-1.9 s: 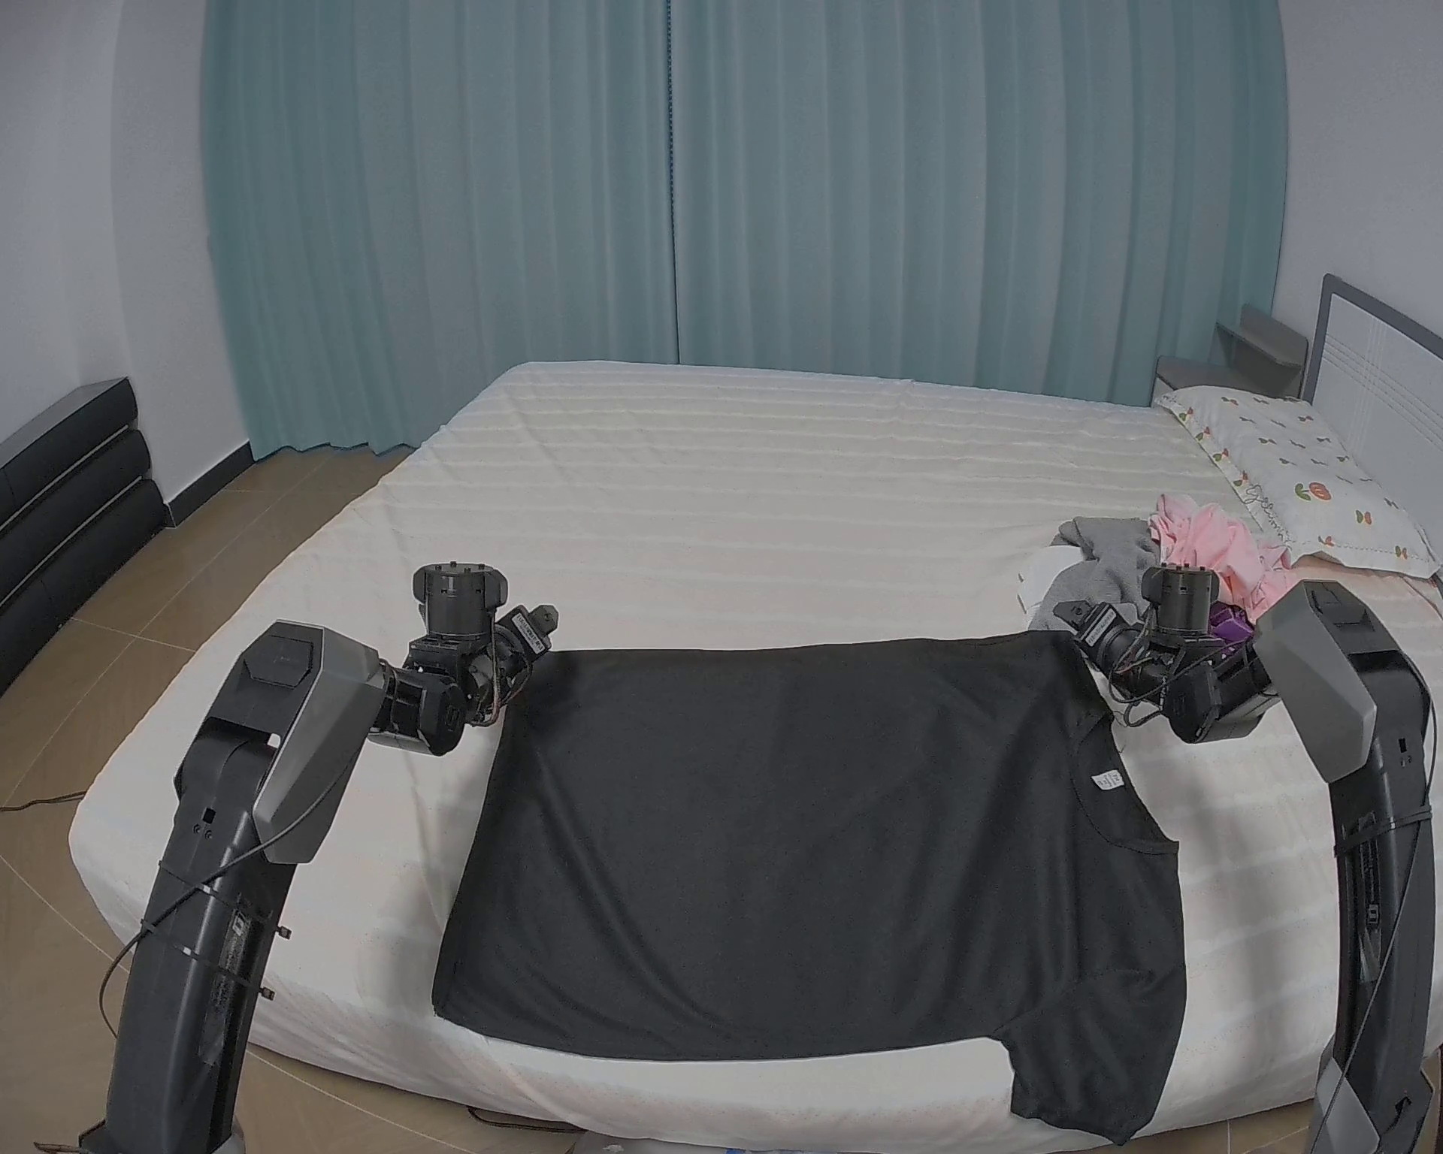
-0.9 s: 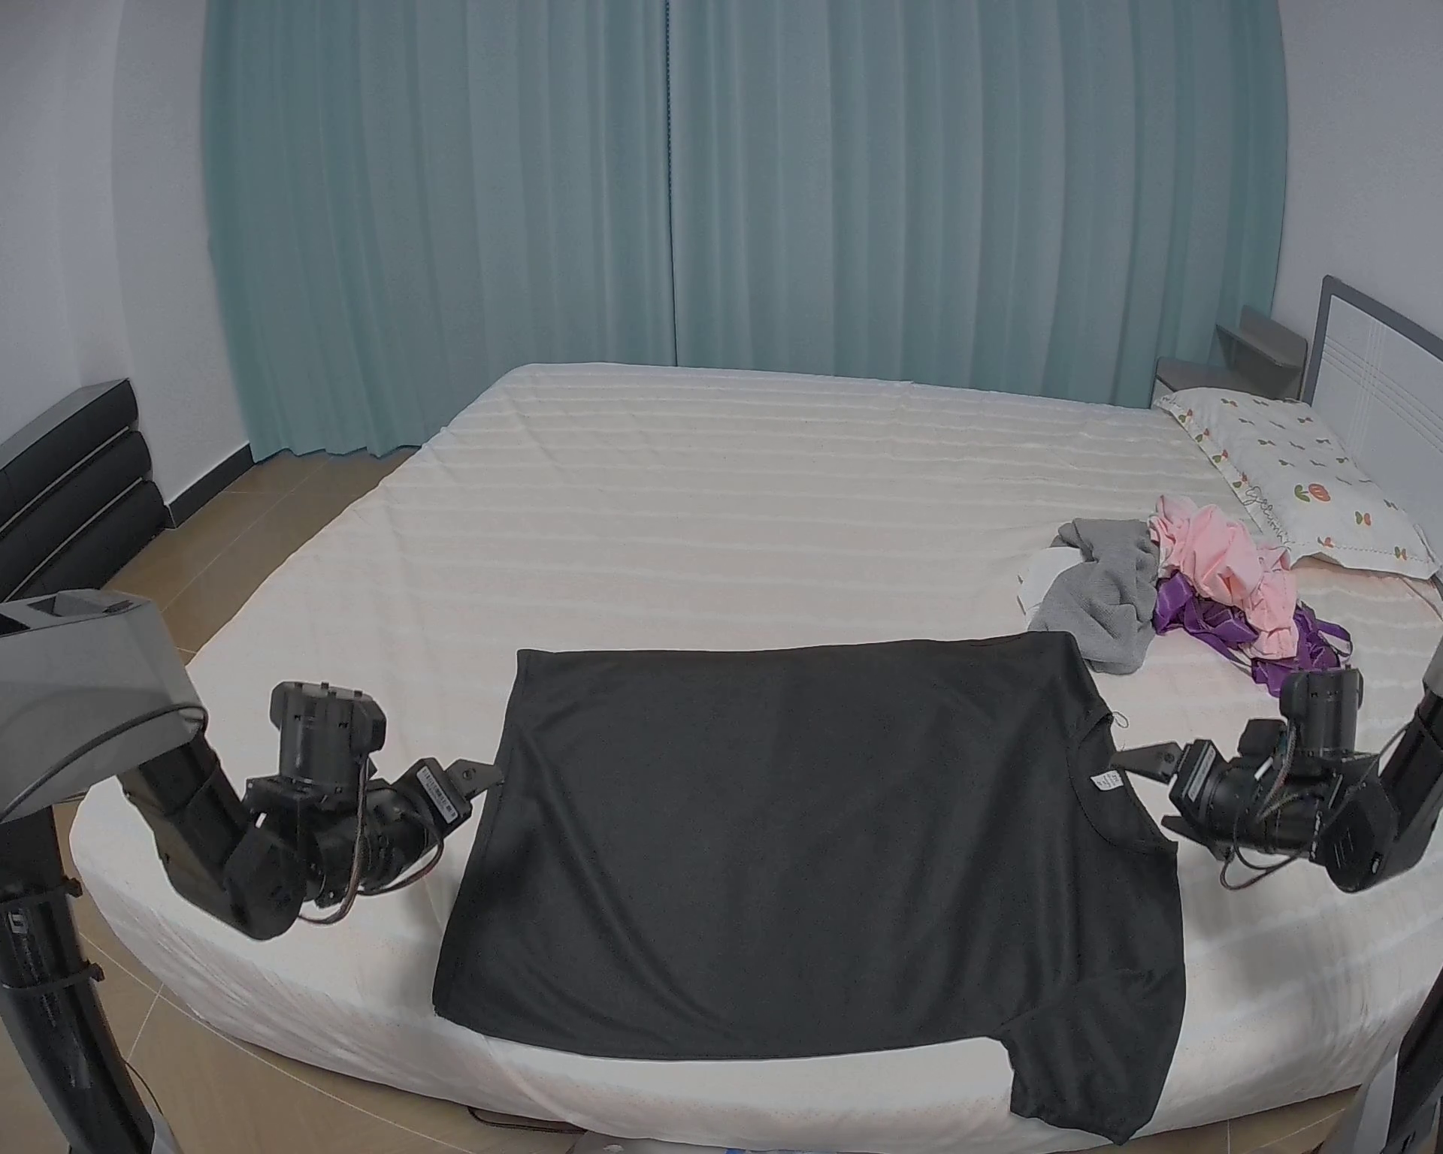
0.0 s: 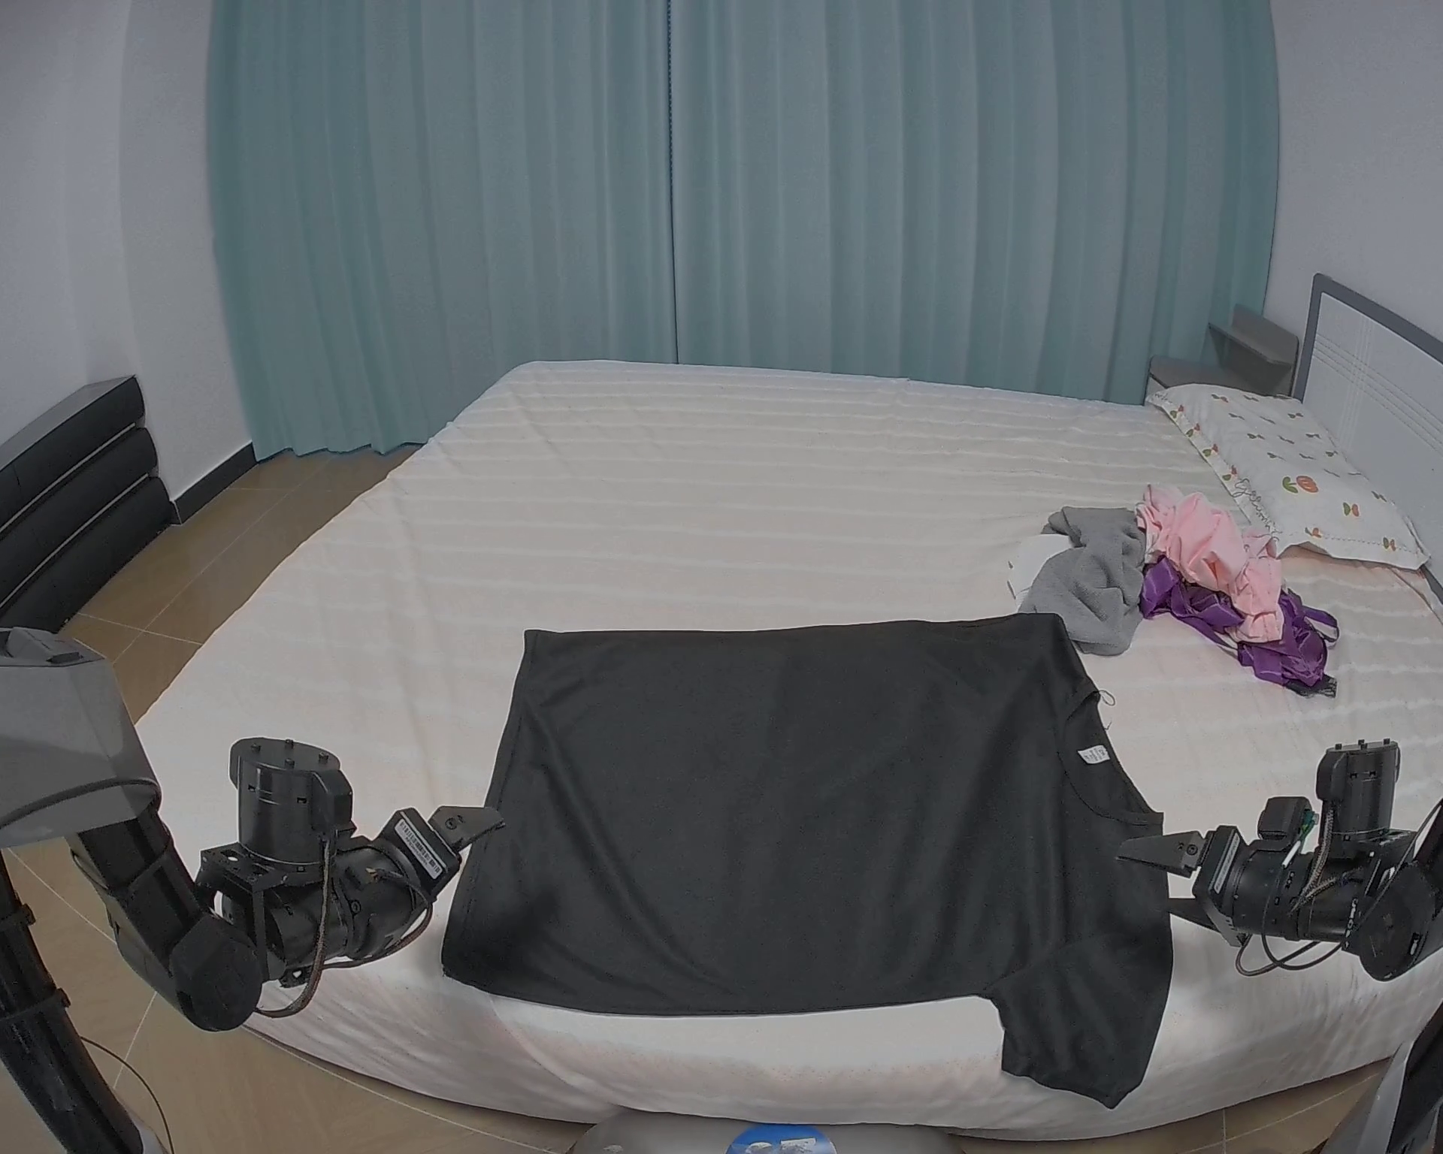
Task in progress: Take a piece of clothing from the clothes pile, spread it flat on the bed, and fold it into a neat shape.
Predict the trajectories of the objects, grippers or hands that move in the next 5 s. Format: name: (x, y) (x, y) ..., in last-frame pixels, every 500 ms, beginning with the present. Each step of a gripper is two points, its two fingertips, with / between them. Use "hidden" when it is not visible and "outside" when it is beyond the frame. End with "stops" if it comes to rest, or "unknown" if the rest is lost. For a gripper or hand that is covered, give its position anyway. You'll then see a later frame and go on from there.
robot's left gripper: (433, 892)/(498, 819) (445, 968)/(506, 895) (437, 1005)/(506, 943) (433, 992)/(504, 935) (415, 983)/(481, 921) (433, 962)/(437, 958) (425, 950)/(429, 946) stops
robot's right gripper: (1125, 851)/(1170, 904) (1121, 861)/(1166, 913) (1114, 876)/(1161, 925) (1114, 877)/(1160, 927) (1113, 878)/(1160, 927) (1113, 878)/(1160, 928) (1117, 890)/(1170, 935) (1098, 900)/(1154, 941) (1124, 885)/(1127, 887) (1123, 861)/(1125, 863) (1111, 839)/(1152, 881)

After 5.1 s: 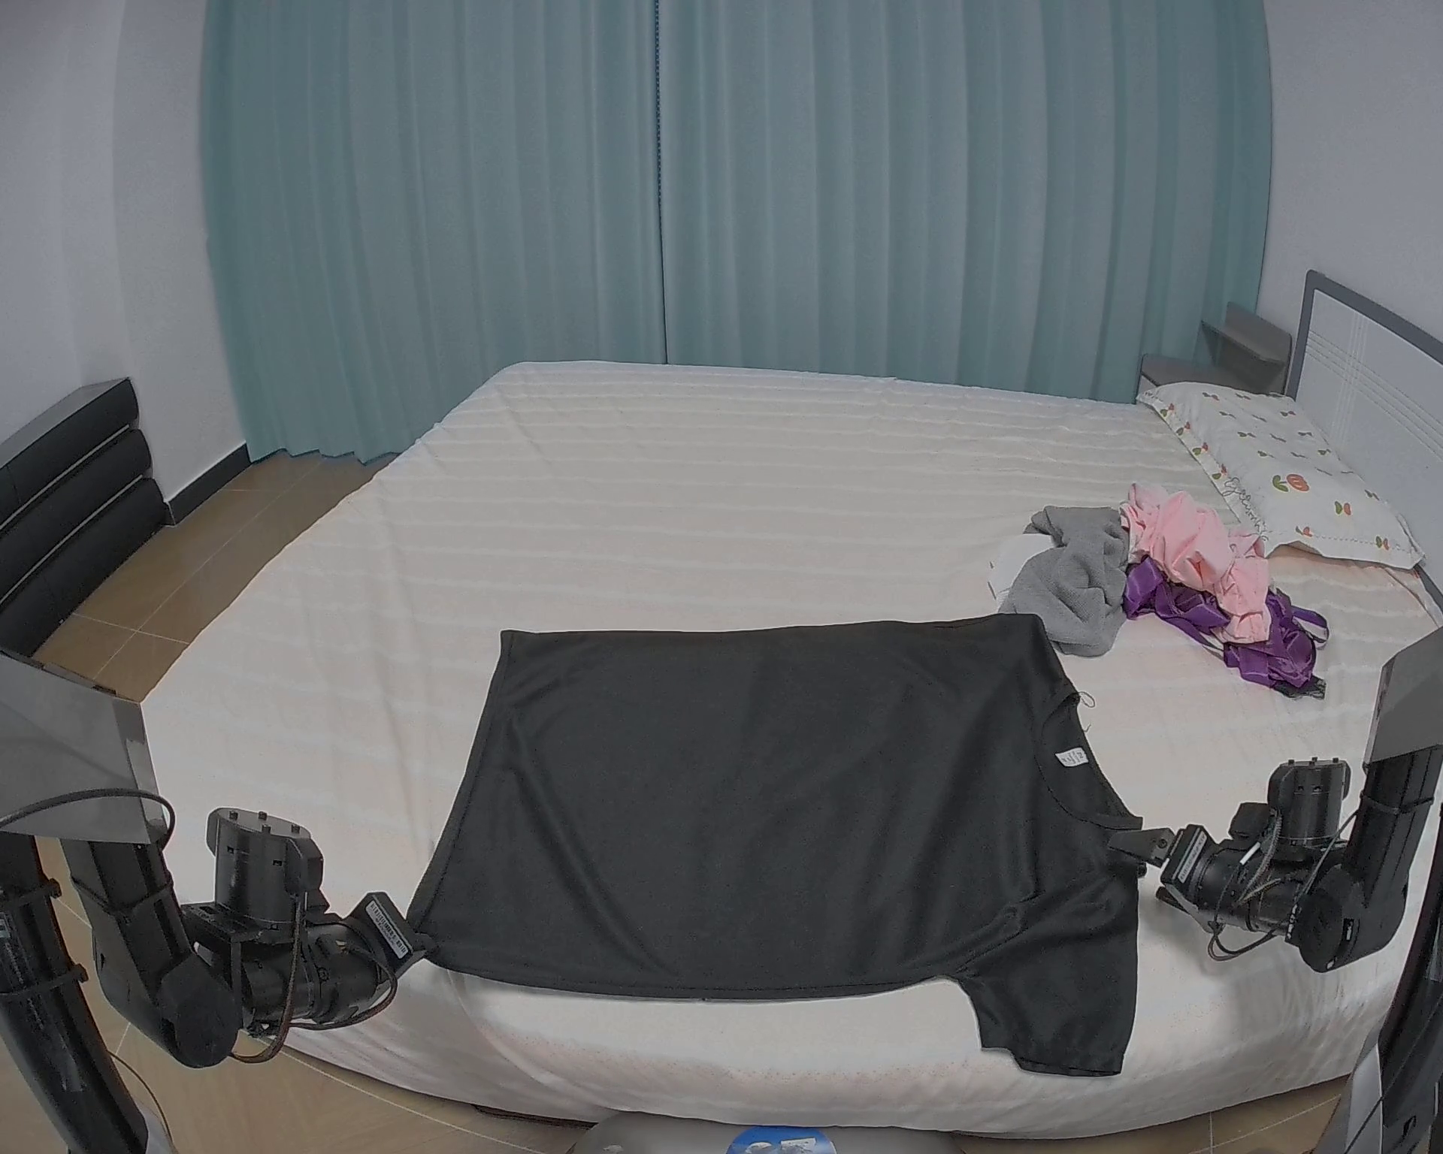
black T-shirt: (798, 820) (798, 820) (798, 820) (798, 820) (799, 822) (800, 829) (802, 837) (802, 855) (801, 876) (800, 880) (800, 861)
robot's left gripper: (426, 945)/(430, 941) (426, 949)/(429, 945) (426, 948)/(429, 945) (426, 948)/(429, 945) (424, 946)/(427, 942) (412, 941)/(416, 938) (395, 950)/(399, 947) (382, 976)/(387, 974) (366, 1019)/(371, 1018) (369, 1017)/(375, 1016) (377, 917)/(382, 916)
robot's right gripper: (1113, 843)/(1159, 892) (1102, 930)/(1151, 961) (1076, 935)/(1124, 971) (1113, 952)/(1116, 954) (1129, 966)/(1132, 967) (1163, 966)/(1166, 967) (1184, 989)/(1187, 989) (1193, 1000)/(1196, 1000) (1197, 1031)/(1200, 1031) (1210, 1030)/(1213, 1029) (1194, 955)/(1197, 954)

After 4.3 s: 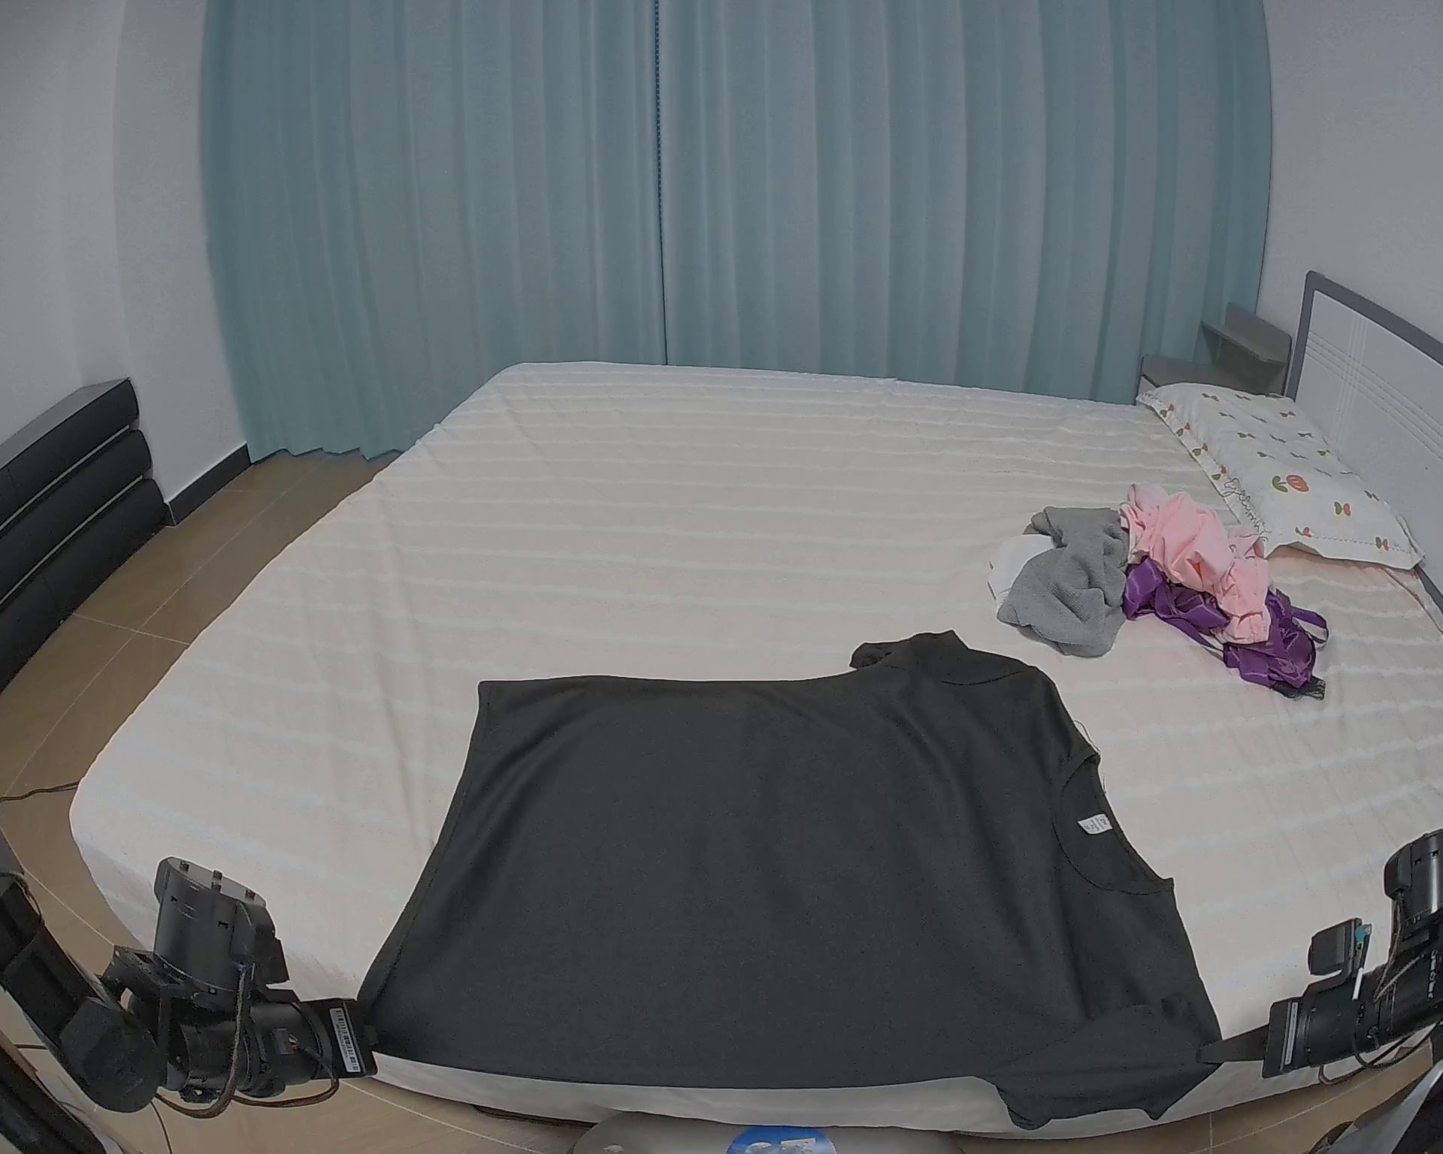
black T-shirt: (800, 888) (800, 869) (800, 849) (800, 833) (799, 829) (798, 825) (798, 825) (798, 825) (798, 825) (798, 835) (798, 846)
robot's left gripper: (365, 1031)/(370, 1031) (378, 960)/(384, 959) (388, 883)/(393, 881) (403, 875)/(408, 873) (409, 864)/(414, 862) (431, 847)/(436, 845) (447, 846)/(452, 843) (419, 862)/(490, 820) (382, 847)/(462, 786) (389, 887)/(463, 819) (417, 885)/(491, 818)
robot's right gripper: (1202, 1054)/(1205, 1054) (1203, 983)/(1206, 983) (1185, 911)/(1187, 911) (1169, 868)/(1172, 869) (1163, 844)/(1166, 845) (1144, 835)/(1147, 837) (1122, 828)/(1125, 830) (1089, 826)/(1139, 852) (1095, 834)/(1142, 851) (1094, 878)/(1136, 897) (1089, 894)/(1132, 913)

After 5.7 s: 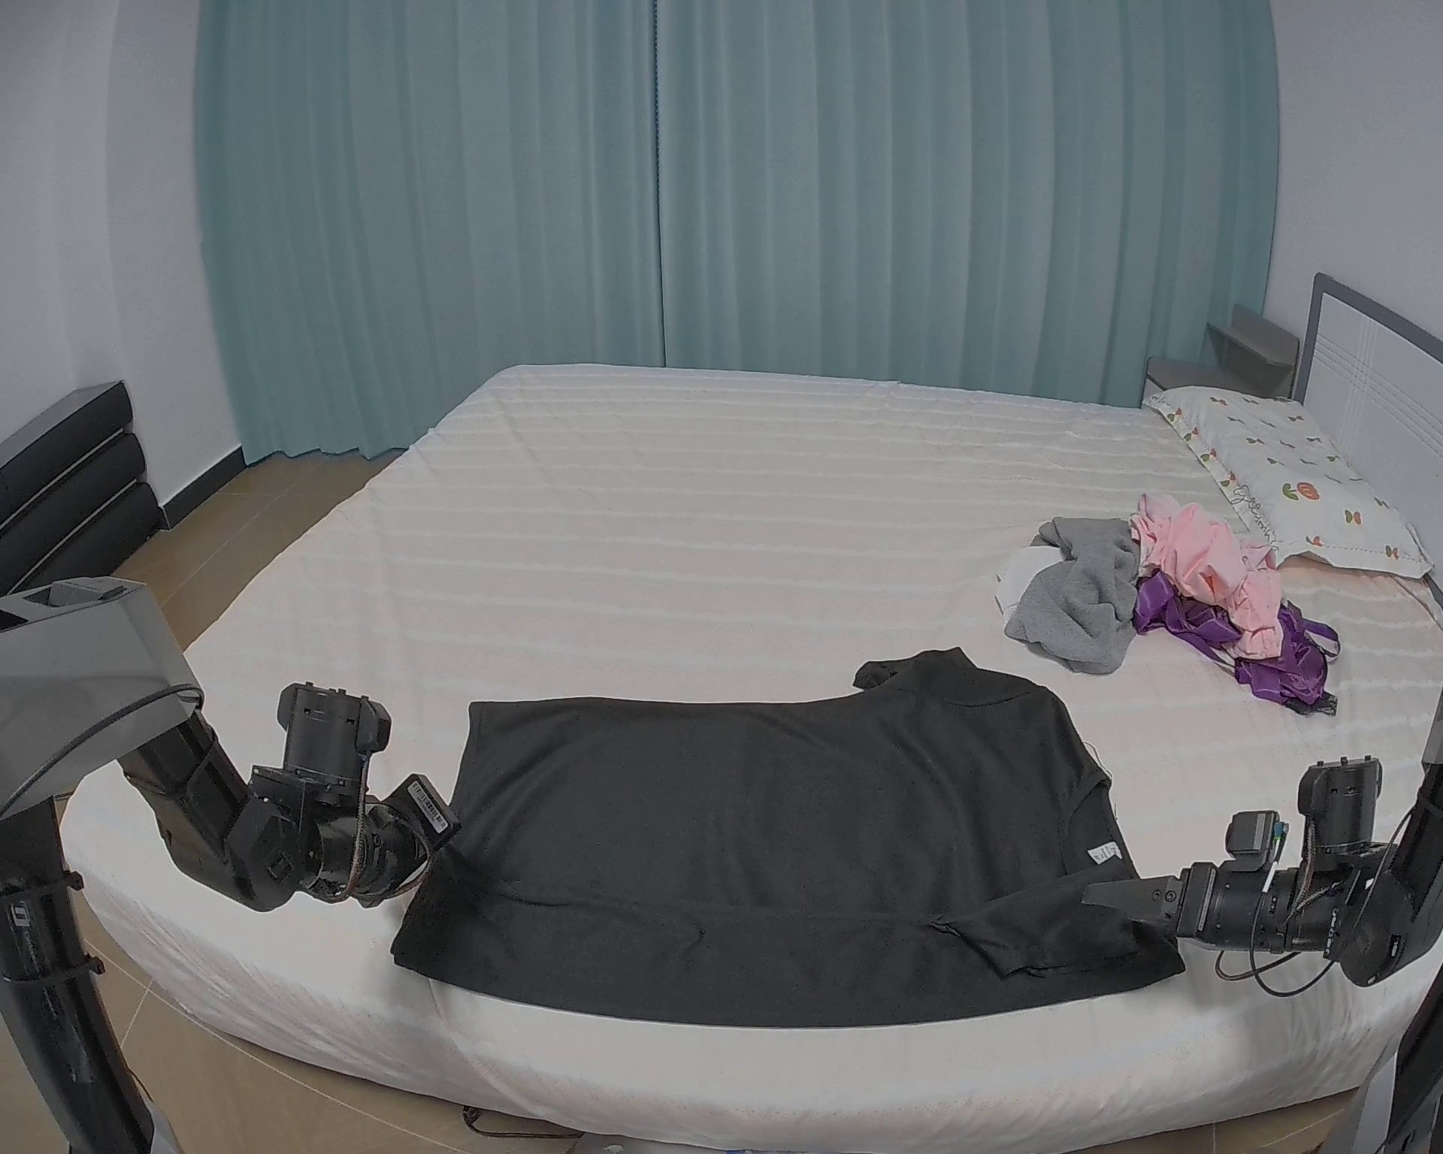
robot's left gripper: (442, 839)/(446, 835) (436, 838)/(440, 835) (432, 846)/(436, 842) (431, 846)/(435, 843) (432, 846)/(436, 842) (433, 854)/(497, 788) (428, 825)/(503, 785) (440, 827)/(513, 813) (460, 839)/(496, 833) (463, 835)/(467, 835) (444, 819)/(448, 818)
robot's right gripper: (1088, 894)/(1132, 913) (1077, 838)/(1121, 857) (1074, 819)/(1119, 841) (1072, 858)/(1115, 865) (1097, 871)/(1100, 871) (1093, 881)/(1096, 882) (1093, 882)/(1096, 883) (1093, 886)/(1095, 887) (1093, 885)/(1095, 886) (1098, 856)/(1101, 858) (1102, 833)/(1104, 834)

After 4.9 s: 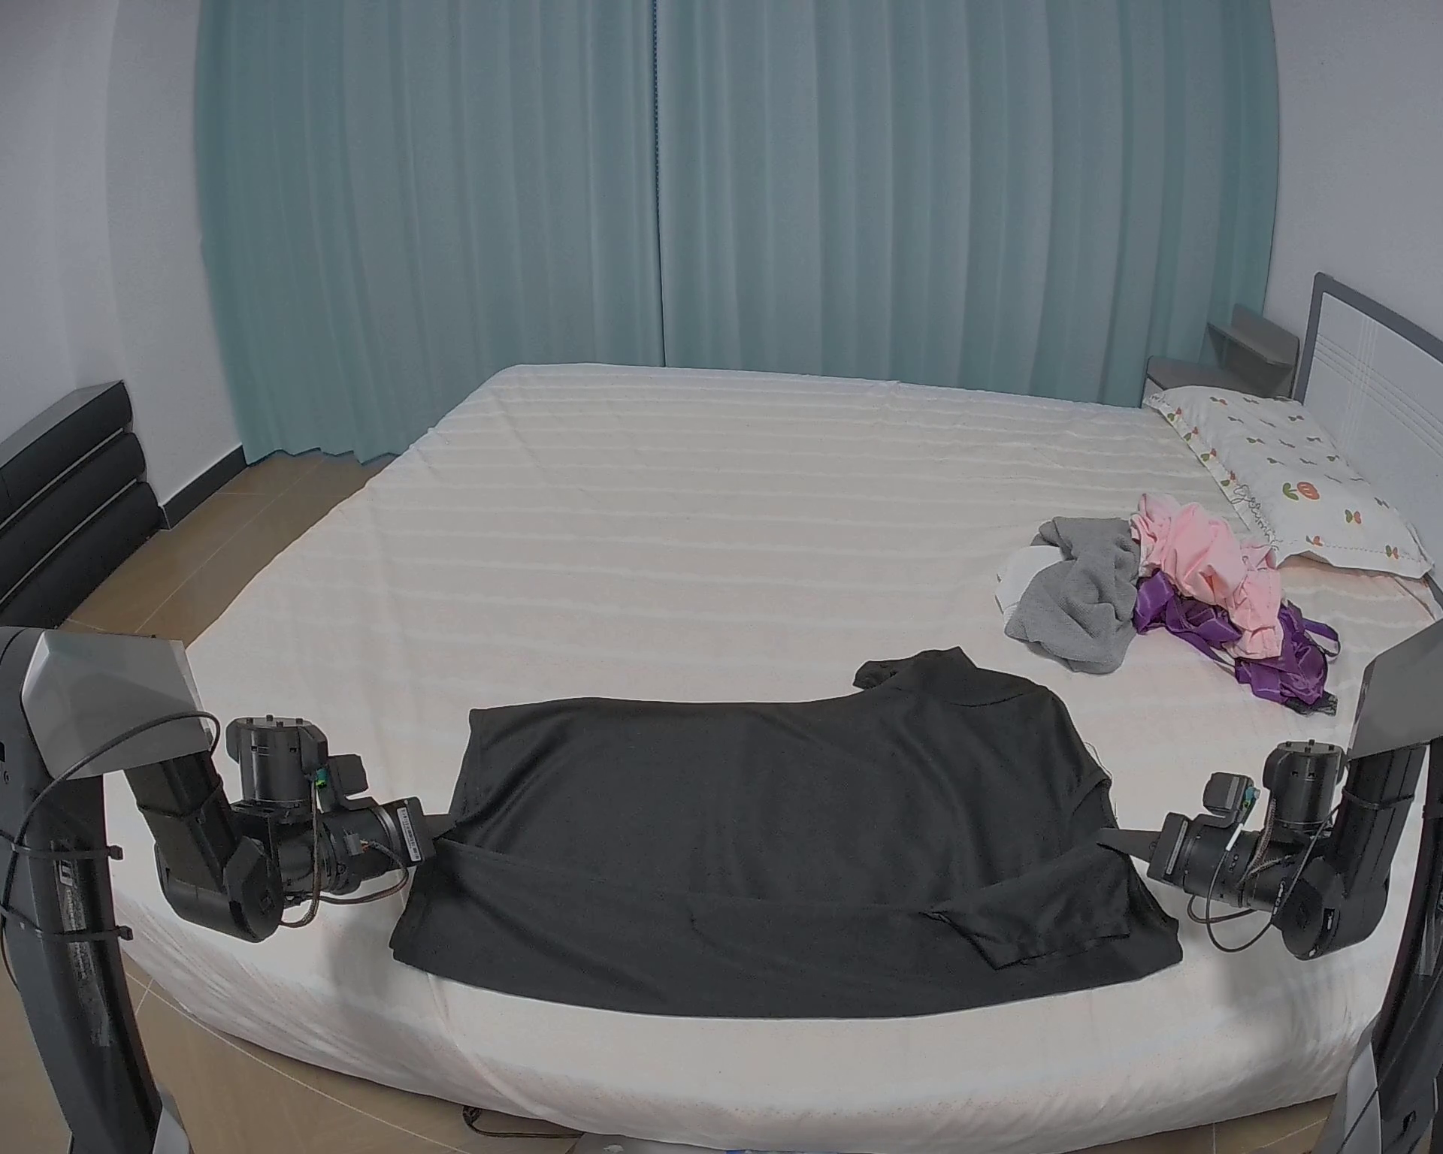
robot's left gripper: (444, 818)/(448, 817) (440, 818)/(444, 817) (428, 819)/(432, 818) (434, 823)/(438, 822) (407, 837)/(475, 815) (388, 749)/(447, 701) (445, 709)/(502, 657) (462, 717)/(520, 667) (486, 700)/(489, 697) (465, 677)/(468, 674) (461, 674)/(464, 671)
robot's right gripper: (1103, 836)/(1105, 838) (1099, 830)/(1101, 831) (1124, 826)/(1126, 827) (1113, 824)/(1116, 826) (1085, 821)/(1127, 844) (1101, 787)/(1135, 825) (1099, 789)/(1129, 834) (1094, 794)/(1124, 840) (1088, 797)/(1119, 843) (1088, 795)/(1119, 840) (1083, 748)/(1124, 792)

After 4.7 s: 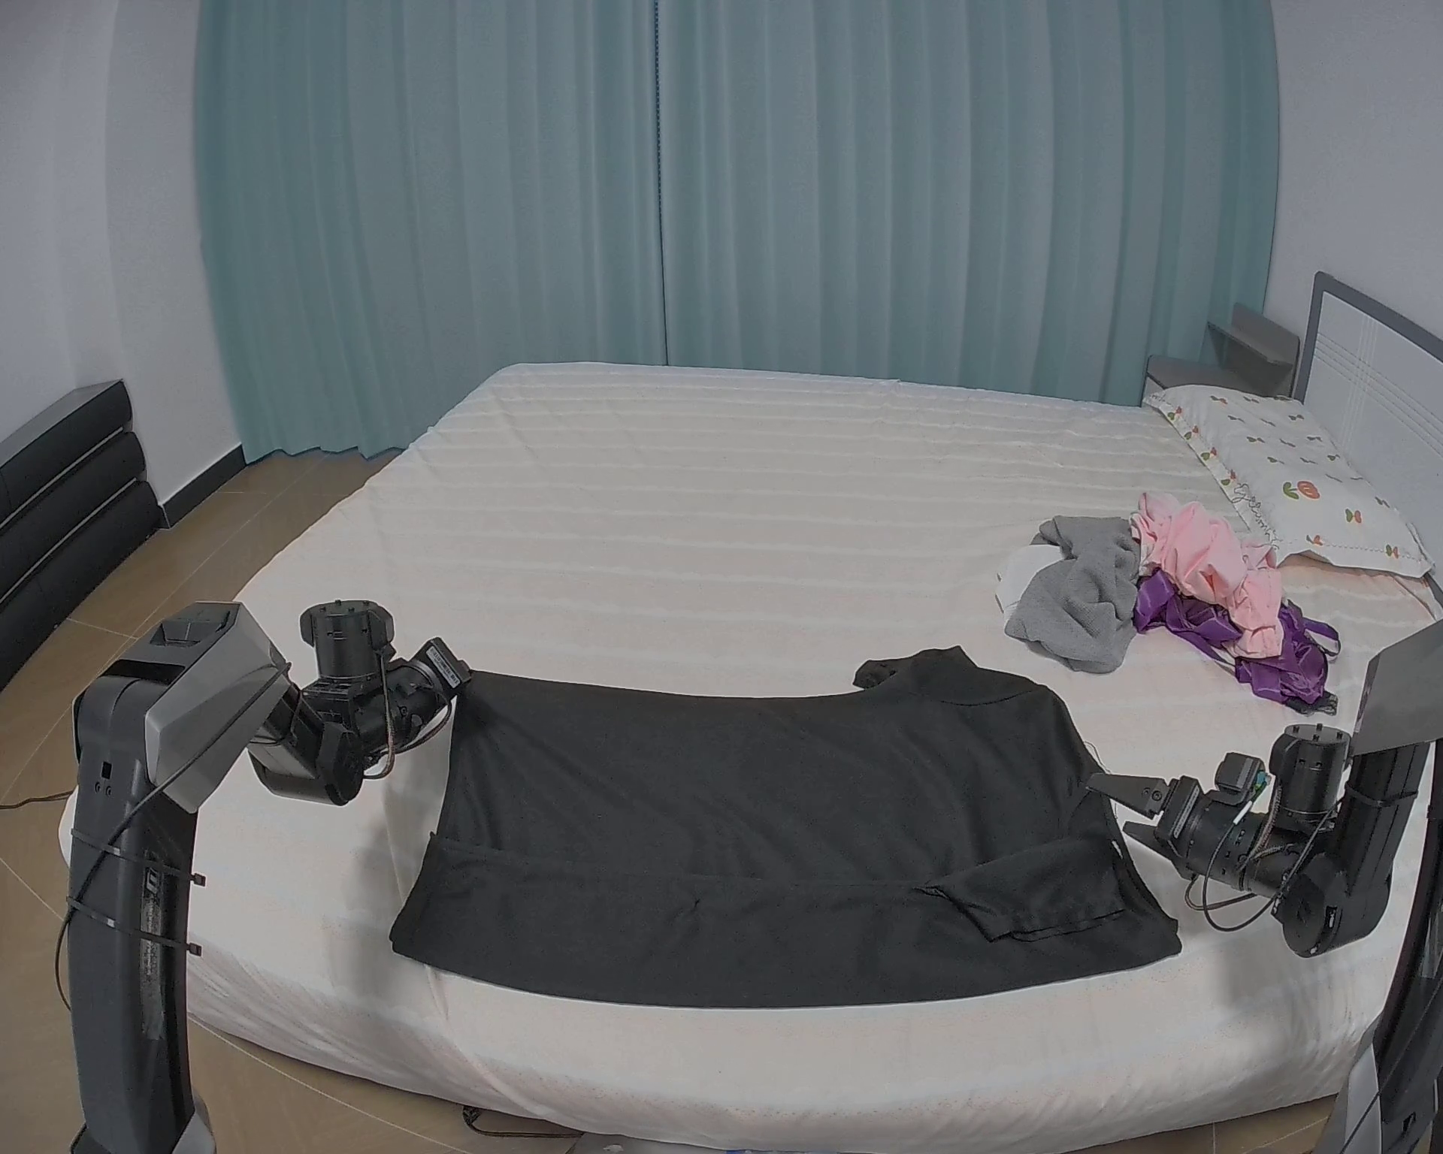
robot's left gripper: (460, 668)/(463, 666) (461, 677)/(464, 674) (459, 683)/(462, 680) (458, 689)/(461, 686) (458, 690)/(461, 687) (458, 691)/(460, 687) (454, 681)/(457, 678) (448, 667)/(451, 664) (445, 669)/(448, 666) (439, 678)/(442, 676) (419, 705)/(422, 702)
robot's right gripper: (1093, 783)/(1127, 828) (1062, 718)/(1109, 761) (1009, 659)/(1063, 707) (1012, 637)/(1066, 686) (1005, 647)/(1058, 695) (1034, 671)/(1037, 674) (1050, 666)/(1053, 670) (1065, 640)/(1068, 644) (1071, 659)/(1074, 662) (1083, 687)/(1085, 690) (1098, 703)/(1100, 706)

